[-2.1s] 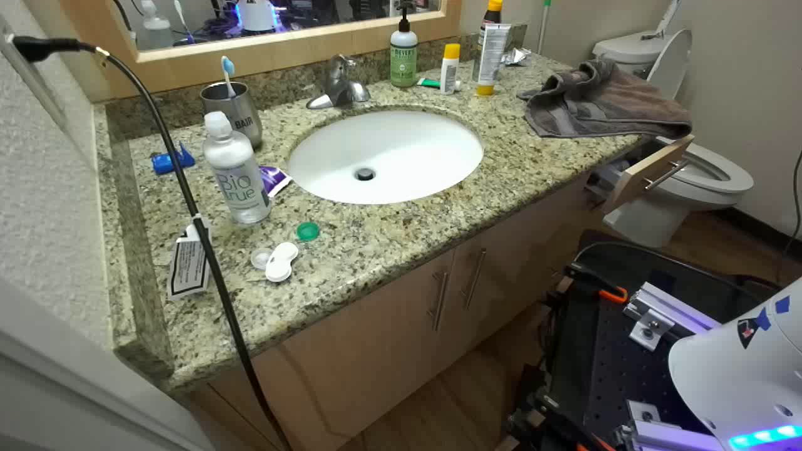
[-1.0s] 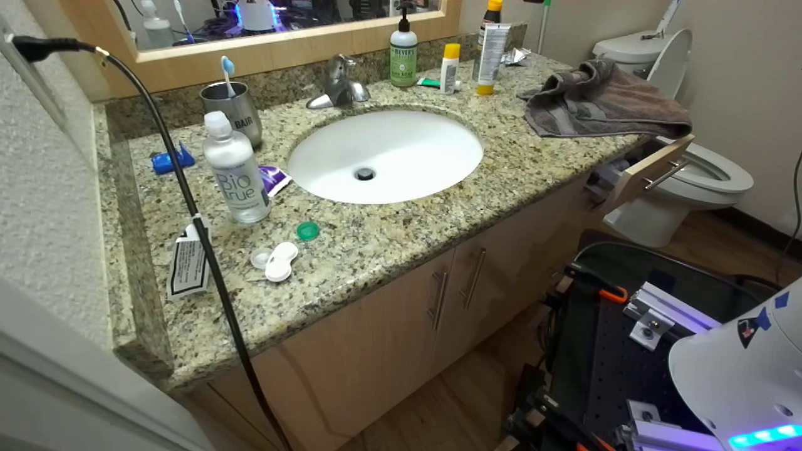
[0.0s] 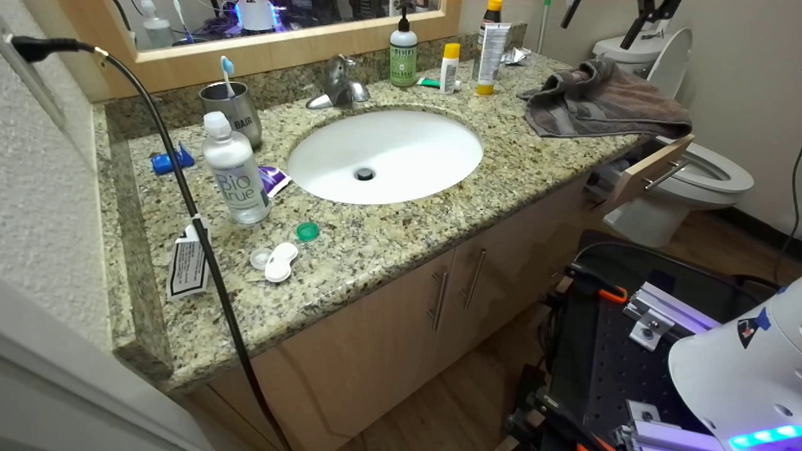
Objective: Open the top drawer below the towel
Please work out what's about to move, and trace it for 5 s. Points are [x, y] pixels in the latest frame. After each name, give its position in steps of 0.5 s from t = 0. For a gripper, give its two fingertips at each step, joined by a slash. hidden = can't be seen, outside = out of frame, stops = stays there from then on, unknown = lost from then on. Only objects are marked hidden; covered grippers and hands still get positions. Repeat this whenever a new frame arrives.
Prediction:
wooden drawer with metal handle: [637, 173] [637, 173] [637, 173] [637, 173] [637, 173] [637, 173] [636, 173] [635, 173] [630, 171] [623, 169] [617, 167]
gripper: [621, 47]/[567, 29] [619, 49]/[564, 31] [661, 80]/[608, 65] [705, 124]/[652, 116] [696, 130]/[644, 124] [699, 148]/[650, 136] [727, 180]/[681, 165] [720, 192]/[676, 177] [695, 197]/[655, 179] [694, 192]/[655, 174] [693, 181]/[656, 161]

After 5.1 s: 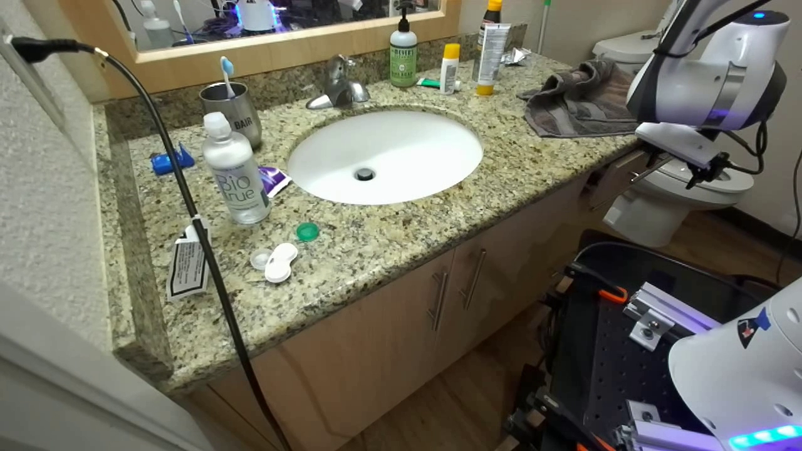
wooden drawer with metal handle: [615, 167] [615, 167] [615, 167] [618, 167] [630, 171] stops
gripper: [689, 184]/[652, 166] [687, 186]/[649, 168] [689, 186]/[648, 171] [692, 185]/[650, 171] [721, 180]/[673, 173] [751, 204]/[699, 202] [751, 201]/[700, 196] [777, 198]/[725, 184] [795, 205]/[747, 183] [788, 203]/[741, 181] [730, 166]/[686, 145]

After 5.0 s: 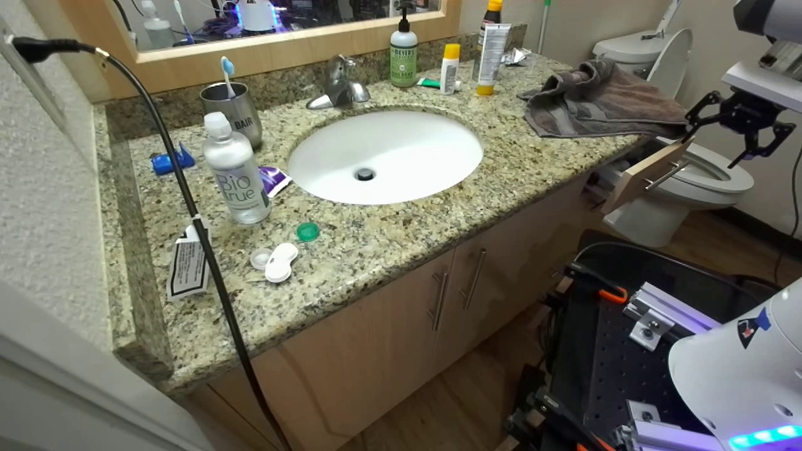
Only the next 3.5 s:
wooden drawer with metal handle: [635, 173] [635, 173] [635, 173] [636, 173] [644, 178] [657, 183] [669, 188] [678, 192]
gripper: [730, 166]/[686, 145] [719, 171]/[678, 149] [689, 169]/[654, 145] [682, 179]/[647, 157] [704, 186]/[662, 170] [749, 188]/[698, 178] outside/[753, 172] outside

